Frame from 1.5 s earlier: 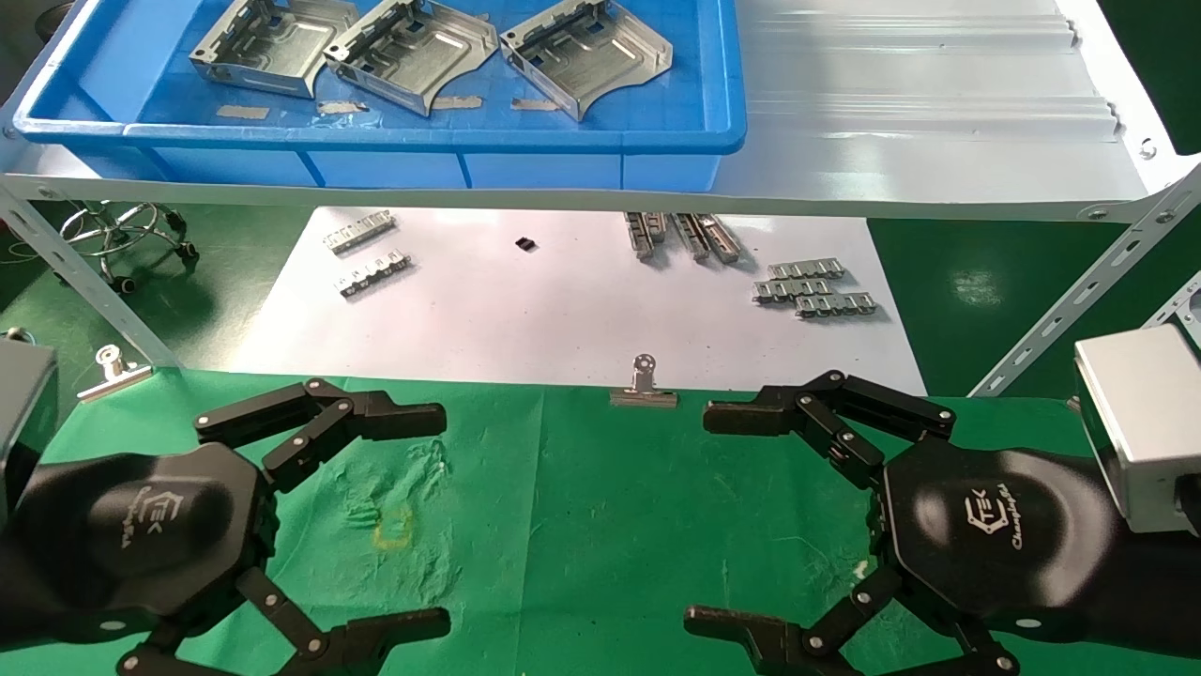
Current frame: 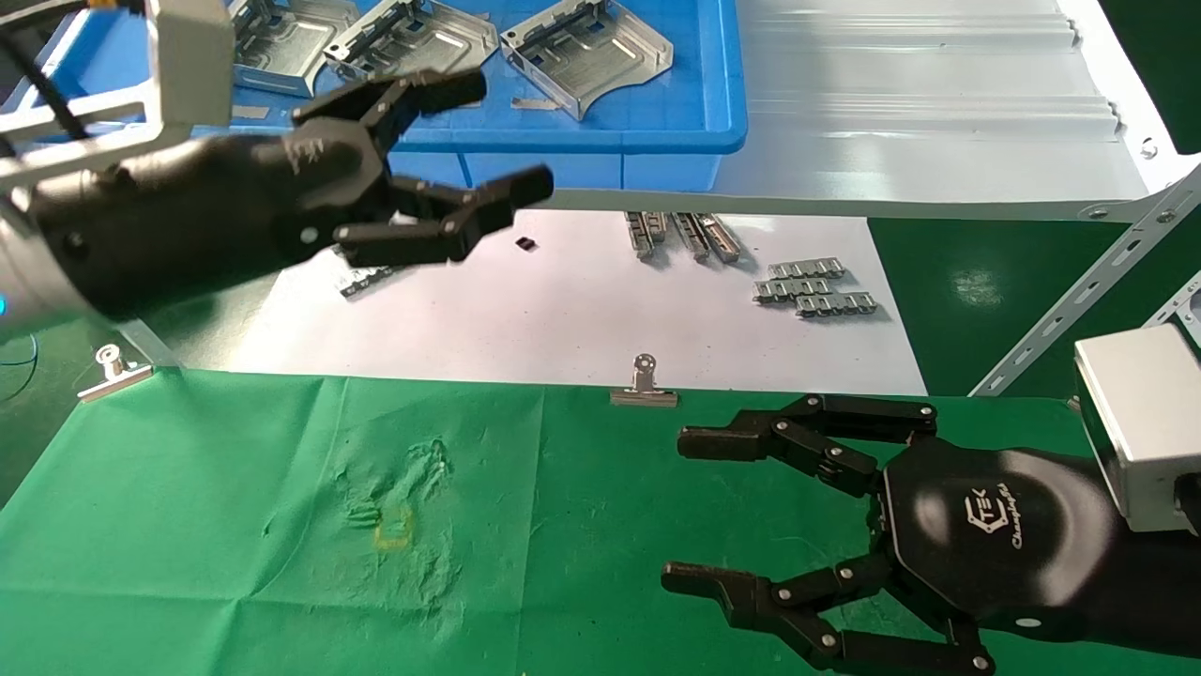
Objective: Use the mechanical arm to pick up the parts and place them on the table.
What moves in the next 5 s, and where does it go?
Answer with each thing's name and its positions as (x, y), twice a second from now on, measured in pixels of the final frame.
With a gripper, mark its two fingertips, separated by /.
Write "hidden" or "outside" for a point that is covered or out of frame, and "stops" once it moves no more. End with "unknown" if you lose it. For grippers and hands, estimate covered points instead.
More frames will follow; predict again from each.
silver metal bracket: (587, 53) (587, 53) (587, 53) (587, 53) (587, 53) (593, 56) (601, 55) (585, 38) (541, 14) (514, 0) (512, 41)
robot's left gripper: (520, 204)/(472, 119) (534, 43)/outside (545, 16)/outside (569, 57)/(509, 5) (573, 67)/(518, 18) (565, 61)/(526, 27) (553, 50)/(538, 37) outside outside outside (466, 1)/outside
robot's right gripper: (621, 593)/(633, 456) (610, 548)/(616, 490) (610, 525)/(611, 512) stops

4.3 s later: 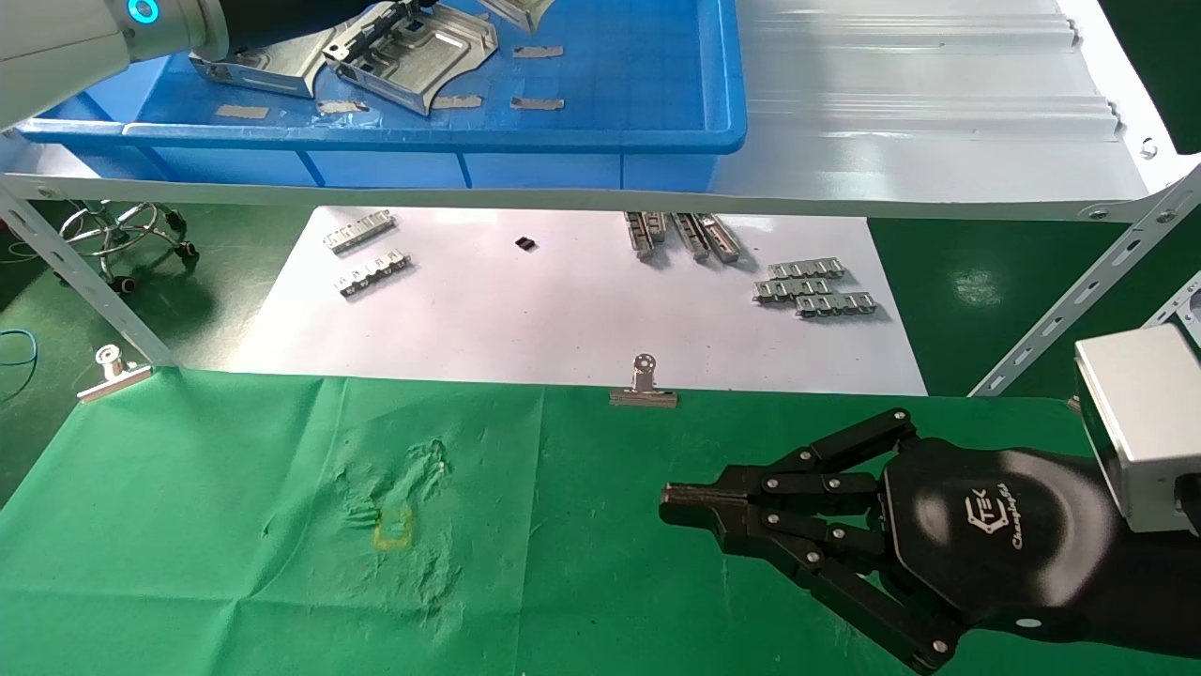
silver metal bracket: (514, 0) (514, 0) (509, 101) (437, 307) (384, 484) (373, 567) (380, 568) (379, 561) stops
robot's left gripper: outside outside (444, 88)/(439, 71) (391, 287)/(390, 269) (353, 471)/(356, 456) (359, 538)/(363, 524) (362, 527)/(365, 514) (360, 521)/(364, 502) (373, 525)/(379, 477) (408, 540)/(410, 455) (431, 545)/(428, 439)
robot's right gripper: (610, 523)/(610, 514) (610, 523)/(610, 514) (610, 523)/(610, 514) (610, 523)/(610, 514) (610, 523)/(610, 514) (610, 523)/(610, 514) (610, 523)/(610, 514) (610, 523)/(610, 514) (610, 523)/(610, 513) (610, 532)/(613, 504) (614, 568)/(623, 474)

